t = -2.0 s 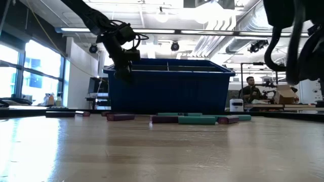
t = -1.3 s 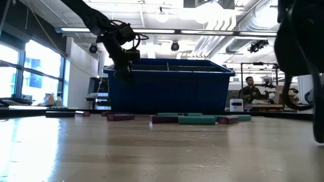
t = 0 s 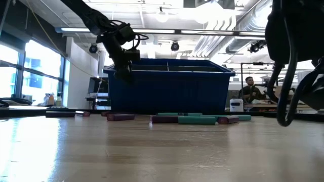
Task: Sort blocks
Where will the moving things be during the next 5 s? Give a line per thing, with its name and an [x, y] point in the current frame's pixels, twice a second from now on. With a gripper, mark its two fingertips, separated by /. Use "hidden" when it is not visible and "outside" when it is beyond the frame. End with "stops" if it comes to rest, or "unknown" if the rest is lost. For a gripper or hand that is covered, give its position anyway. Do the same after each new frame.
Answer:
yellow-green block: hidden hidden hidden [218, 44] [171, 39] [153, 37] hidden hidden hidden hidden hidden
robot's right gripper: outside outside outside/[323, 90] [213, 55]/[216, 54] [163, 39]/[166, 40] [151, 39]/[154, 40] [155, 65]/[161, 67] [162, 41]/[169, 45] [211, 52]/[220, 54] [243, 114]/[244, 112] [231, 120]/[227, 117]

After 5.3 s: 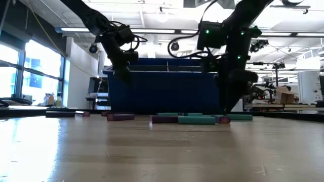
purple block: [223, 120] [223, 120] [223, 120] [213, 100] [191, 51] [191, 47] hidden hidden hidden hidden hidden
robot's left gripper: [130, 84]/[130, 85] [130, 84]/[130, 85] [129, 84]/[129, 85] [129, 84]/[129, 85] [129, 84]/[130, 85] [129, 84]/[129, 85] [129, 84]/[129, 85] [129, 83]/[129, 85] [130, 83]/[130, 85] [131, 82]/[131, 84] [135, 60]/[135, 63]
robot's right gripper: [225, 118]/[220, 115] [229, 124]/[209, 118] [231, 136]/[220, 134] [208, 103]/[203, 101] [173, 39]/[175, 38] [187, 53]/[190, 52] [194, 65]/[197, 65] [185, 51]/[188, 52] [183, 66]/[184, 65] [185, 93]/[187, 91] [188, 97]/[188, 96]

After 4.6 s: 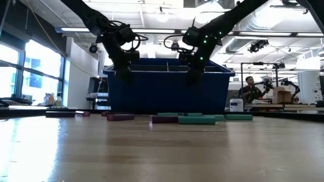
purple block: [114, 114] [114, 114] [114, 114] [114, 114] [116, 114] [119, 114] [122, 114] [124, 114] stops
robot's left gripper: [131, 82]/[131, 84] [132, 49]/[133, 52] [108, 55]/[109, 54] [104, 92]/[109, 92] [100, 111]/[104, 113] [105, 114]/[111, 115] [113, 109]/[120, 110] [120, 115]/[128, 114] [111, 102]/[119, 101] [112, 109]/[120, 109] [110, 110]/[116, 110]

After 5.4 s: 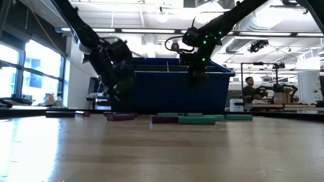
purple block: [126, 115] [135, 90] [143, 65] [155, 47] [173, 45] hidden hidden hidden hidden hidden hidden
robot's left gripper: [128, 109]/[133, 109] [126, 120]/[129, 121] [133, 97]/[134, 97] [156, 40]/[158, 40] [175, 46]/[177, 45] [176, 56]/[180, 55] [176, 49]/[180, 49] [176, 15]/[175, 11] [169, 20]/[168, 18] [145, 43]/[145, 43] [137, 56]/[137, 56]

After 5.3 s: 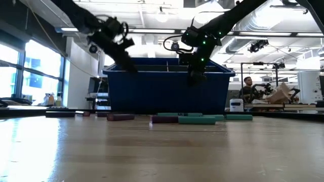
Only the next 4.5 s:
purple block: [109, 114] [109, 114] [109, 114] [109, 114] [109, 114] [109, 114] [109, 114] [108, 114] [121, 115] [129, 116]
robot's left gripper: [138, 72]/[138, 73] [132, 81]/[133, 83] [131, 83]/[131, 84] stops
robot's right gripper: [185, 96]/[185, 94] [183, 90]/[183, 88] [182, 84]/[182, 81] [155, 69]/[155, 69] [118, 91]/[124, 92] [115, 106]/[119, 107] [116, 106]/[116, 106] [107, 109]/[107, 109] [114, 116]/[114, 116] [147, 55]/[147, 55]

